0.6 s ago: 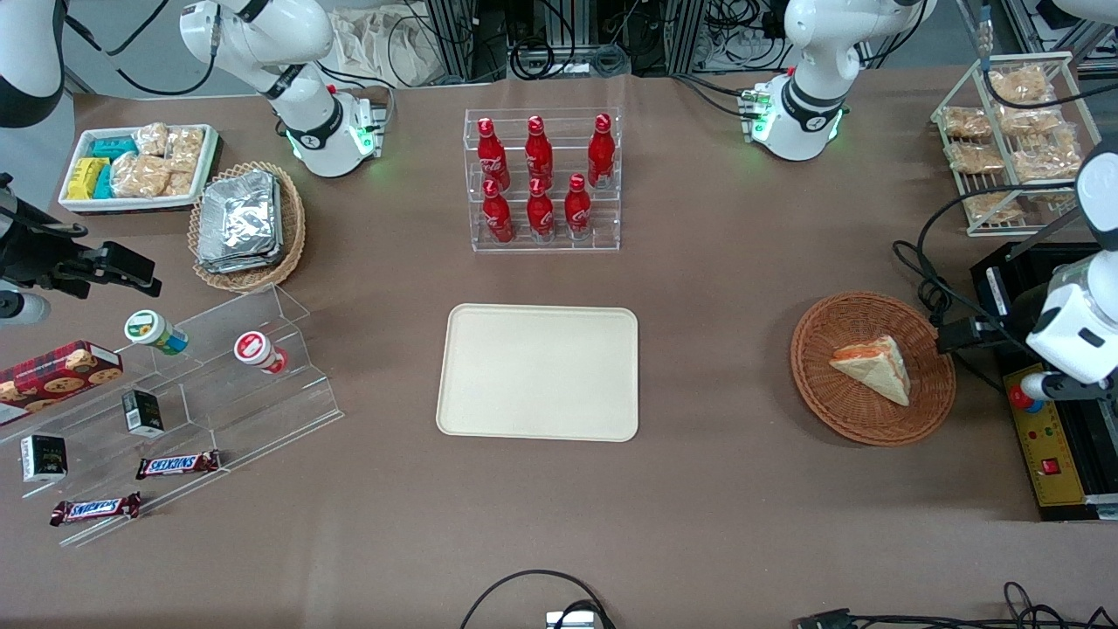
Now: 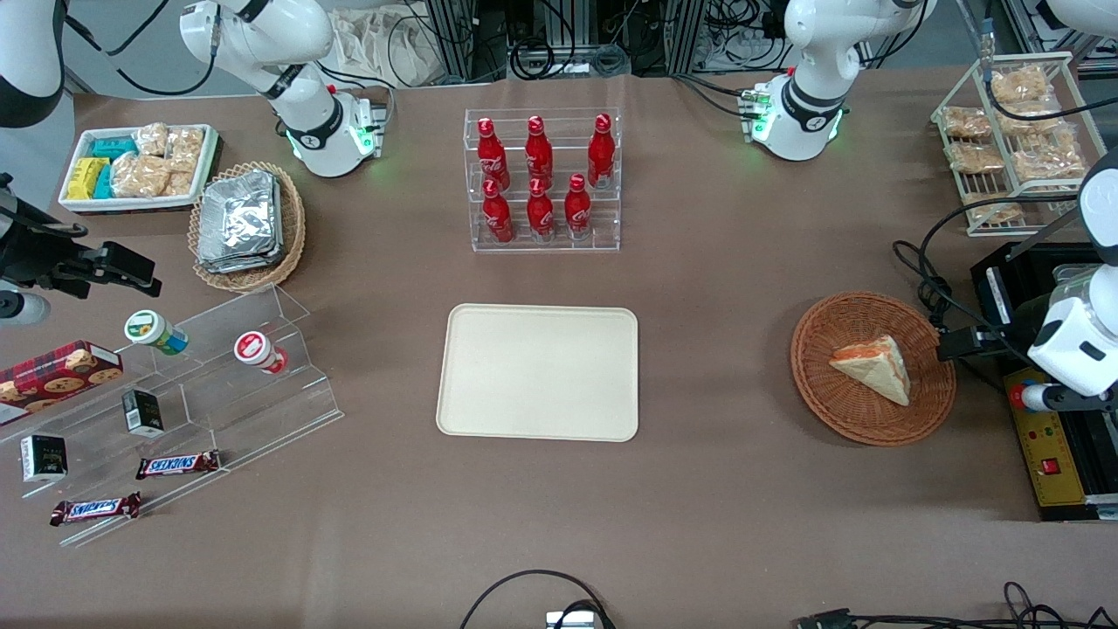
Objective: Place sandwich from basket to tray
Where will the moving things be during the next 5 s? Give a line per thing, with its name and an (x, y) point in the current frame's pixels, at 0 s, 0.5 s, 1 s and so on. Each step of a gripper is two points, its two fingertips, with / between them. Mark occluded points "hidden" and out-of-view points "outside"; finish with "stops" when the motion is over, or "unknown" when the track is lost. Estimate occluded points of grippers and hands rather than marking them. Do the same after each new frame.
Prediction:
triangular sandwich: (877, 367) (877, 367) (877, 367) (877, 367) (877, 367) (877, 364) (892, 378) (901, 395) (792, 390) (674, 376) hidden
gripper: (942, 354)/(1005, 351) (928, 373)/(979, 351) (905, 386)/(936, 348) (888, 378)/(915, 340) (873, 367)/(900, 331) (870, 365)/(892, 334) (892, 374)/(898, 363) (905, 392)/(912, 382) (785, 381)/(794, 374) (670, 363)/(679, 360) (620, 356)/(629, 355)

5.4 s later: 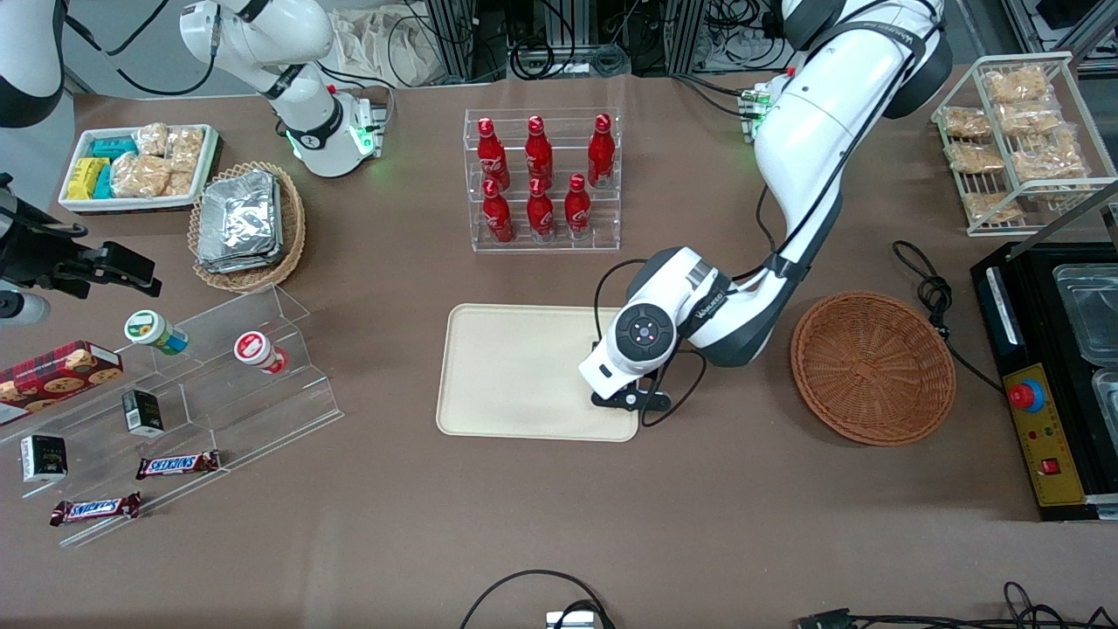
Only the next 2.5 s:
gripper: (625, 358)/(634, 359) (616, 355)/(634, 356) (601, 360)/(649, 362) (666, 352)/(721, 348) (760, 323)/(821, 317) (894, 318)/(964, 316)

